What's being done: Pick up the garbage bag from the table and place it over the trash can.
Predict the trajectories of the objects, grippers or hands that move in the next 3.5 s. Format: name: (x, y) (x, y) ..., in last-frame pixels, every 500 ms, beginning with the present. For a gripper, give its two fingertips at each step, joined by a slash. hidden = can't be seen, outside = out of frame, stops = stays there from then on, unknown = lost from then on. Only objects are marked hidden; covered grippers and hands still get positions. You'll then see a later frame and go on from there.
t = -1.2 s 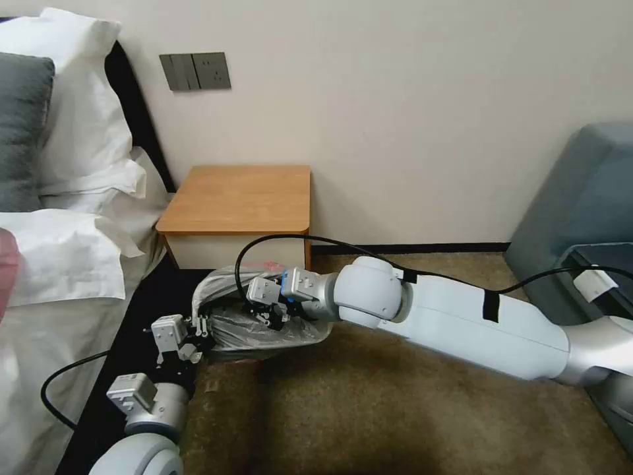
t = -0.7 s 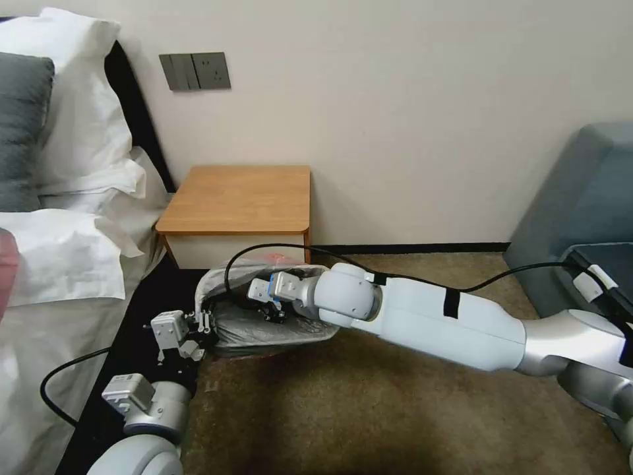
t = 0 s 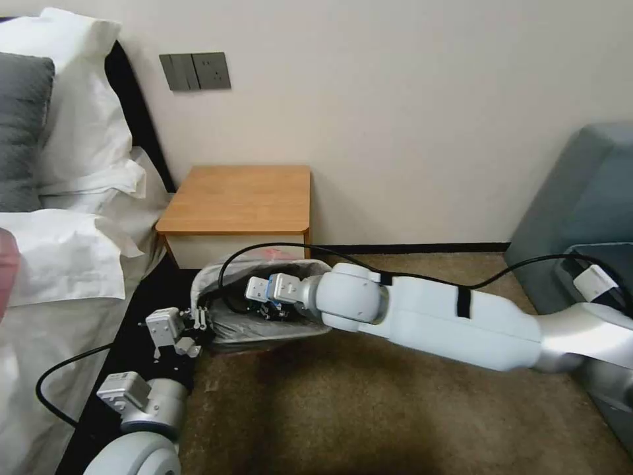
green trash can: (261, 306) (271, 322) (306, 361) (309, 380) stops
translucent gray garbage bag: (261, 304) (271, 320) (306, 359) (309, 378) stops
robot's left gripper: (204, 286)/(207, 285) (217, 309)/(219, 308) (252, 347)/(254, 346) (257, 366)/(259, 366) (246, 374)/(268, 369) (230, 365)/(270, 354) (179, 332)/(231, 329) (166, 358)/(220, 354)
robot's right gripper: (250, 299)/(250, 300) (276, 246)/(271, 251) (401, 244)/(366, 259) (416, 247)/(363, 264) (414, 246)/(362, 261) (413, 248)/(361, 263) (451, 306)/(403, 314) (476, 327)/(425, 330)

